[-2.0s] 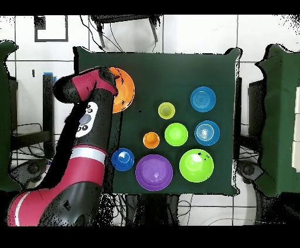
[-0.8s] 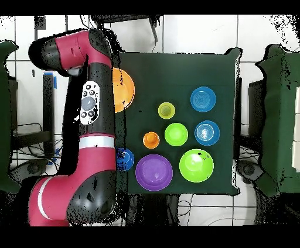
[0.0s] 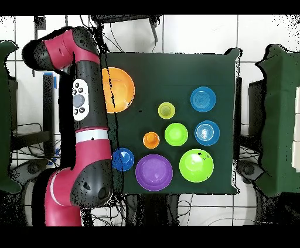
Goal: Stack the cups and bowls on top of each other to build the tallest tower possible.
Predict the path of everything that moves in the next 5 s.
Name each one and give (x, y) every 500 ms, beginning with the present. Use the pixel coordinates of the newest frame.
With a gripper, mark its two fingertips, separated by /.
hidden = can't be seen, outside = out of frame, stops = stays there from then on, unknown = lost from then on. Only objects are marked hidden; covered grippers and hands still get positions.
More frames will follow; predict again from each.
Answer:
large orange bowl: (112, 90) (112, 90) (112, 93) (112, 93) (112, 93) (111, 94) (109, 94) stops
gripper: (92, 56)/(100, 55) (97, 66)/(104, 66) (95, 81)/(102, 83) (95, 85)/(102, 87) (96, 85)/(103, 87) (98, 86)/(105, 89) (97, 83)/(103, 86) (95, 83)/(102, 85) (95, 84)/(101, 87) (94, 82)/(100, 85) (93, 77)/(100, 80)

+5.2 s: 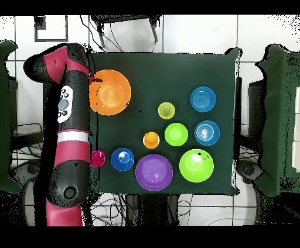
large orange bowl: (108, 92) (109, 91) (109, 92) (109, 91) (112, 90) (114, 92) (97, 95) (80, 90) (73, 86) (76, 86) (81, 87)
gripper: (93, 76)/(99, 79) (95, 79)/(95, 79) (93, 81)/(93, 81) (93, 80)/(93, 80) (99, 77)/(99, 77) (98, 80)/(98, 80) (83, 77)/(83, 77) (63, 72)/(63, 72) (64, 71)/(64, 71) (75, 70)/(75, 70) (84, 74)/(84, 74)

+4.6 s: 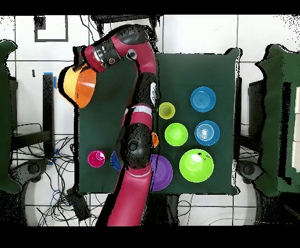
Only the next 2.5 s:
large orange bowl: (78, 86) (82, 88) (85, 93) (88, 98) (89, 102) (89, 105)
gripper: (75, 70)/(75, 70) (84, 75)/(84, 75) (90, 82)/(90, 82) (93, 88)/(93, 88) (95, 93)/(95, 93) (96, 98)/(96, 98)

